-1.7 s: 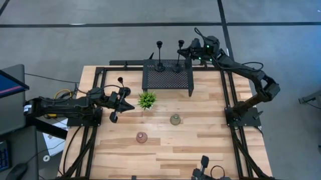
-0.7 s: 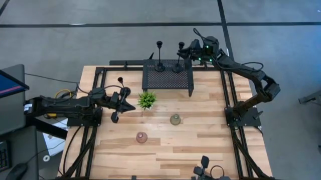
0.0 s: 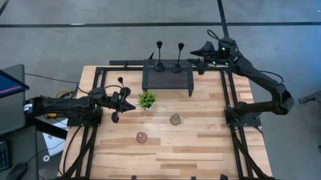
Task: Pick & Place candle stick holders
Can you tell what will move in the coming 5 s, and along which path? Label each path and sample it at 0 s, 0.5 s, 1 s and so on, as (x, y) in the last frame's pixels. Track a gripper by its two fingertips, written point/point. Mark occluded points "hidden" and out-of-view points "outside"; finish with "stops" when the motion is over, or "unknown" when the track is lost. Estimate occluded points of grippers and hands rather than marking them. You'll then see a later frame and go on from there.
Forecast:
robot's left gripper: (135, 108)/(135, 108) (136, 103)/(136, 103) (134, 94)/(134, 94) (121, 90)/(121, 90) (122, 91)/(122, 91) (123, 94)/(123, 94) (126, 93)/(126, 93) (122, 86)/(122, 86) (124, 86)/(124, 86) (122, 91)/(122, 91) (124, 97)/(124, 97)
robot's right gripper: (187, 60)/(190, 53) (192, 78)/(192, 77) (191, 84)/(191, 84) (191, 85)/(191, 85) (191, 85)/(191, 85) (191, 85)/(191, 85) (191, 85)/(191, 85) (190, 88)/(190, 88) stops

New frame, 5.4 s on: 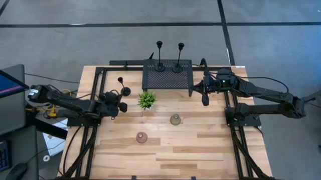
short black candlestick holder: (124, 87) (124, 87) (124, 87) (124, 87) (124, 87) (124, 87) (125, 87) (129, 82) (135, 74) (148, 72) (159, 73)
robot's left gripper: (122, 94)/(122, 94) (119, 89)/(123, 91) (119, 87)/(126, 89) (119, 84)/(126, 85) (121, 82)/(126, 83) (123, 83)/(124, 83) (125, 83)/(125, 83) (131, 79)/(131, 79) (136, 69)/(136, 70) (150, 70)/(151, 70) (165, 70)/(165, 70)

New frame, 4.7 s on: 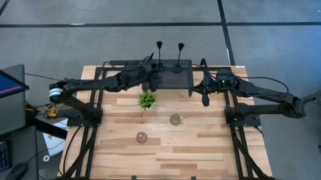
short black candlestick holder: (155, 73) (162, 73) (165, 73) (166, 73) (168, 74) stops
robot's left gripper: (158, 71)/(158, 71) (166, 70)/(166, 70) (168, 70)/(168, 70) (169, 72)/(169, 73) (171, 72)/(171, 72) (172, 73)/(172, 73) (172, 72)/(172, 73) (171, 69)/(172, 73) (164, 69)/(167, 74) (153, 84)/(154, 85) (143, 94)/(143, 94)
robot's right gripper: (190, 89)/(190, 89) (190, 89)/(190, 89) (190, 89)/(190, 89) (190, 89)/(190, 89) (190, 89)/(190, 89) (190, 89)/(190, 89) (191, 90)/(191, 90) (191, 90)/(191, 90) (191, 90)/(191, 90) (191, 91)/(191, 91) (189, 98)/(189, 98)

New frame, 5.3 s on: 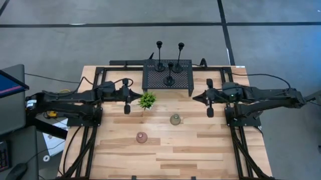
robot's right gripper: (193, 99)/(193, 99) (195, 102)/(195, 102) (192, 113)/(192, 113) (188, 115)/(188, 115) (183, 118)/(183, 112) (176, 125)/(176, 116) (173, 124)/(173, 115) (173, 124)/(172, 114) (173, 123)/(172, 115) stops

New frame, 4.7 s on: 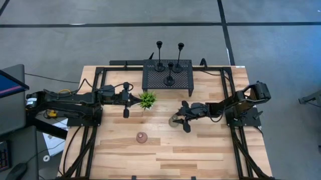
green glass candle holder: (174, 121) (174, 120) (175, 114) (178, 102) (180, 89) (183, 78) stops
robot's right gripper: (172, 121)/(172, 117) (172, 121)/(172, 116) (174, 115)/(174, 111) (176, 99)/(176, 95) (178, 82)/(180, 78) (181, 75)/(183, 72) (182, 73)/(184, 70) (181, 74)/(184, 71) (180, 76)/(183, 72) (180, 76)/(184, 70) (189, 76)/(193, 69)

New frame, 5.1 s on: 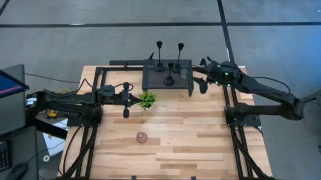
robot's left gripper: (142, 100)/(142, 101) (142, 101)/(142, 101) (142, 101)/(142, 101) (142, 101)/(142, 101) (142, 101)/(142, 101) (140, 108)/(140, 108) (134, 123)/(134, 123) (132, 128)/(132, 128) (133, 129)/(133, 129) (135, 129)/(134, 131) (139, 129)/(135, 136)
robot's right gripper: (191, 77)/(195, 70) (195, 93)/(196, 85) (195, 102)/(195, 99) (191, 106)/(191, 106) (189, 109)/(189, 109) stops

